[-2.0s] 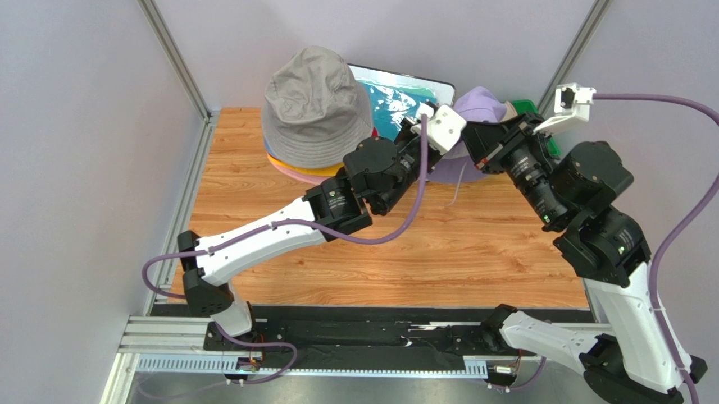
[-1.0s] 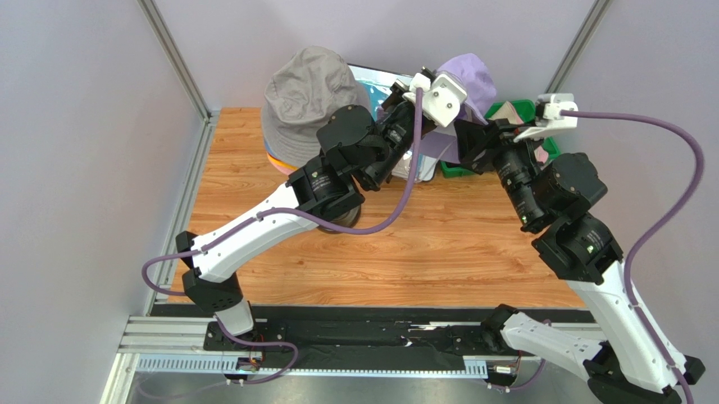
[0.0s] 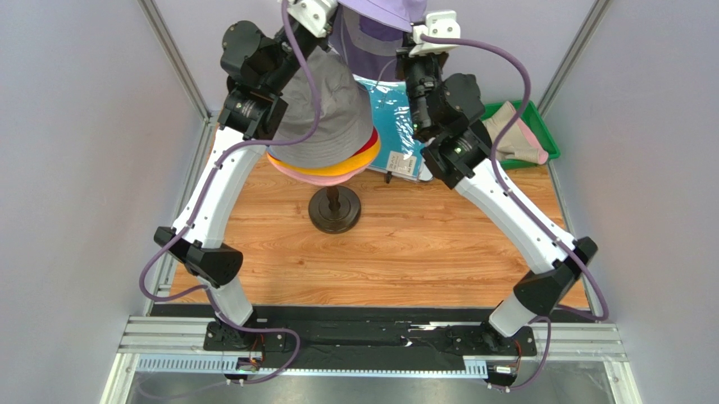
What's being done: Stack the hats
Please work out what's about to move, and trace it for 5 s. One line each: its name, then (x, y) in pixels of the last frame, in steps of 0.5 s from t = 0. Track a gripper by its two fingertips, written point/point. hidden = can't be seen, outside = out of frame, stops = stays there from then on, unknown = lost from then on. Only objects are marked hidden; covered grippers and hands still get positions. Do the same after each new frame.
purple bucket hat: (380, 18) (340, 24) (310, 23) (249, 47) (255, 50) (259, 48) (257, 46) (254, 43) (258, 12) (292, 21) (301, 48)
robot's left gripper: outside (293, 2)/(293, 2) (245, 10)/(245, 10) (221, 33)/(221, 33) (243, 21)/(243, 21) (271, 24)/(271, 24) (267, 22)/(267, 22) (253, 30)/(253, 30) (245, 16)/(245, 16) (279, 42)/(279, 42) (277, 74)/(277, 74)
robot's right gripper: (412, 23)/(412, 23) (366, 47)/(366, 47) (353, 65)/(353, 65) (366, 72)/(366, 72) (365, 82)/(365, 82) (311, 87)/(341, 61) (268, 117)/(294, 90) (258, 91)/(260, 89) (293, 21)/(293, 21) (331, 34)/(331, 34) (340, 61)/(340, 61)

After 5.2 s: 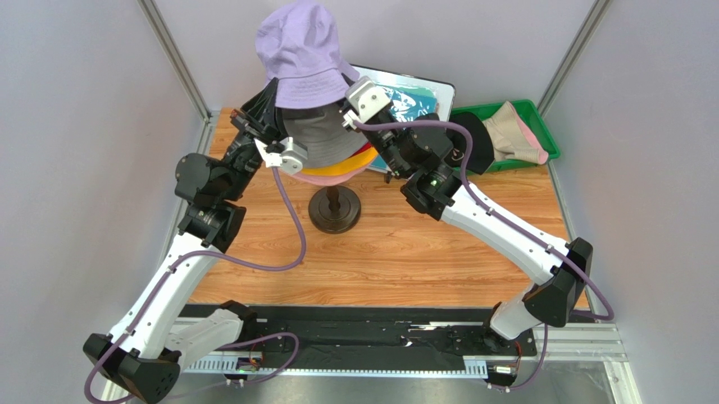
purple bucket hat: (304, 58) (313, 69) (312, 83) (312, 90) (312, 90) (312, 92) (311, 94) (310, 97) (310, 105) (313, 112) (310, 112)
robot's left gripper: (277, 79)/(277, 79) (242, 97)/(276, 115) (244, 125)/(275, 143) (270, 128)/(292, 134) (275, 124)/(290, 122) (280, 130)/(292, 127) (281, 126)/(286, 123) (274, 127)/(274, 127) (279, 140)/(279, 140) (277, 141)/(277, 141) (265, 133)/(265, 133)
robot's right gripper: (341, 75)/(341, 75) (362, 82)/(362, 82) (356, 105)/(356, 105) (352, 117)/(352, 117) (349, 120)/(349, 120) (346, 122)/(346, 122) (343, 125)/(343, 125) (340, 129)/(340, 129) (341, 134)/(341, 134) (353, 153)/(355, 151) (377, 161)/(407, 141)

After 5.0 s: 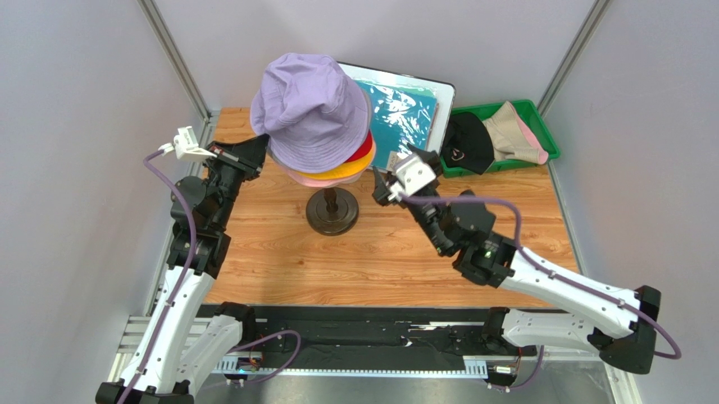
robot's left gripper: (265, 134)/(265, 134) (261, 110)/(261, 110) (238, 124)/(264, 113) (218, 150)/(253, 144) (219, 161)/(254, 157) (219, 161)/(254, 157) (219, 161)/(254, 158) (219, 161)/(254, 158) (220, 161)/(254, 158) (230, 160)/(261, 162) (277, 163)/(304, 181)
robot's right gripper: (375, 167)/(404, 146) (390, 97)/(412, 88) (419, 102)/(443, 99) (475, 105)/(502, 115) (473, 135)/(491, 153) (479, 144)/(493, 162) (475, 154)/(487, 170) (477, 147)/(483, 154) (470, 147)/(470, 147) (501, 92)/(501, 92) (483, 98)/(483, 98)

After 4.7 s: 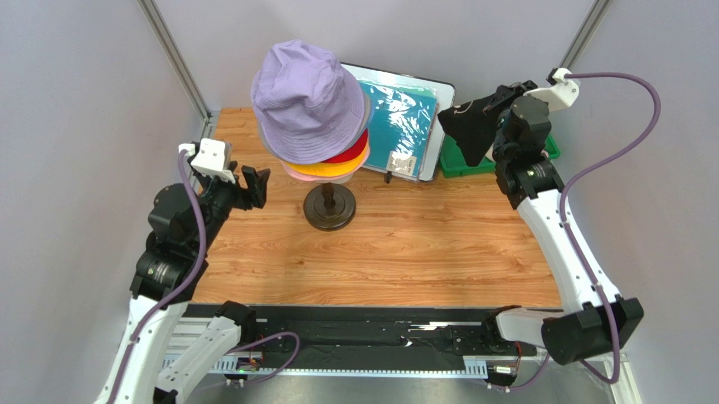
black bucket hat: (472, 129) (454, 145) (423, 168) (433, 181) (427, 195) (412, 208) (403, 211) (396, 234) (343, 279) (334, 316) (334, 309)
robot's left gripper: (239, 162)/(269, 169) (334, 175)/(362, 200) (409, 193)/(437, 220) (416, 196)/(447, 222) (391, 196)/(425, 217) (378, 186)/(413, 209) (386, 191)/(400, 210) (401, 232)/(401, 232) (344, 276)/(344, 276) (313, 320)/(313, 320) (310, 324)/(310, 324)
robot's right gripper: (501, 90)/(501, 90) (480, 102)/(480, 102) (446, 126)/(446, 126) (439, 148)/(439, 148) (414, 173)/(414, 173) (406, 174)/(406, 174) (400, 173)/(400, 173) (397, 192)/(412, 187) (423, 243)/(439, 196) (382, 296)/(370, 245) (354, 283)/(350, 273)

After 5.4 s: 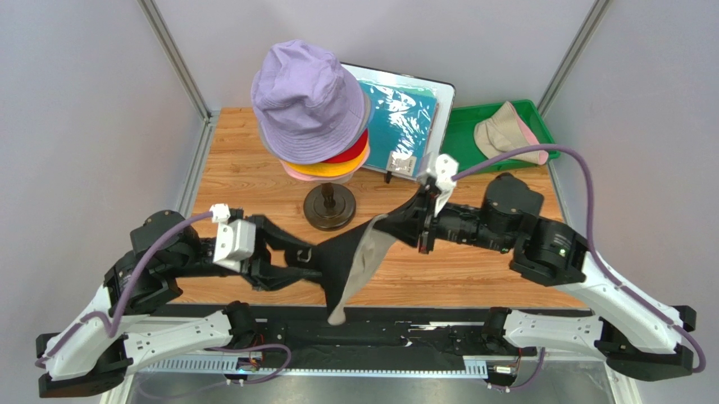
black bucket hat: (340, 261) (378, 225) (412, 193) (426, 162) (417, 51) (336, 44) (312, 58) (313, 81) (290, 83) (258, 71) (254, 68)
robot's left gripper: (325, 247)/(325, 272) (340, 202)/(359, 239) (369, 205)/(394, 238) (408, 170)/(408, 170) (370, 19)/(370, 19) (286, 10)/(286, 10) (253, 60)/(253, 60) (256, 92)/(256, 92) (256, 108)/(256, 108) (251, 123)/(251, 123) (246, 115)/(246, 115)
robot's right gripper: (374, 223)/(374, 223) (418, 187)/(418, 187) (434, 176)/(434, 176) (468, 153)/(468, 153) (468, 61)/(468, 61) (395, 52)/(395, 52) (356, 89)/(356, 89) (348, 122)/(348, 122) (359, 139)/(359, 139) (380, 132)/(380, 132) (380, 125)/(388, 119)

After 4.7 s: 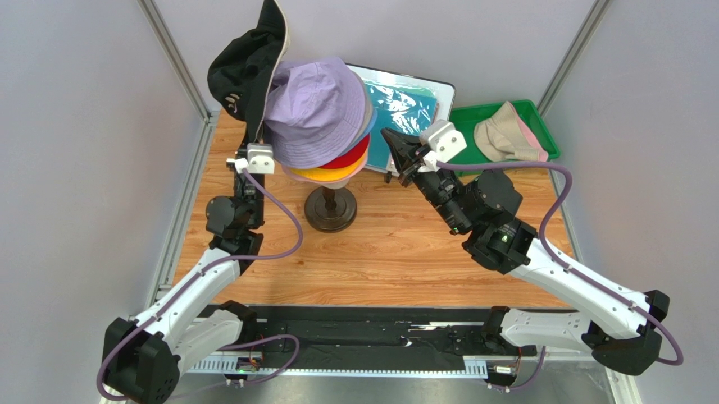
purple bucket hat: (315, 112) (315, 112) (316, 112) (322, 112) (330, 112) (330, 112) (319, 112) (317, 114) (316, 115) (316, 119) (316, 121)
black bucket hat: (249, 67) (259, 70) (262, 73) (273, 74) (288, 74) (288, 72) (297, 72) (298, 87) (307, 101) (314, 112) (316, 118)
robot's left gripper: (250, 123)/(250, 123) (246, 114)/(246, 114) (259, 115)/(259, 115) (279, 113)/(279, 113) (296, 114)/(296, 114) (296, 116)/(296, 116) (278, 111)/(278, 111) (272, 122)/(272, 122) (274, 130)/(274, 130) (279, 142)/(279, 142) (270, 157)/(298, 166)
robot's right gripper: (382, 131)/(382, 131) (366, 108)/(397, 85) (346, 29)/(361, 24) (332, 44)/(337, 47) (335, 40)/(337, 41) (334, 48)/(334, 48) (356, 52)/(356, 52) (355, 89)/(355, 89) (363, 108)/(363, 108) (368, 124)/(368, 124) (372, 118)/(372, 118)

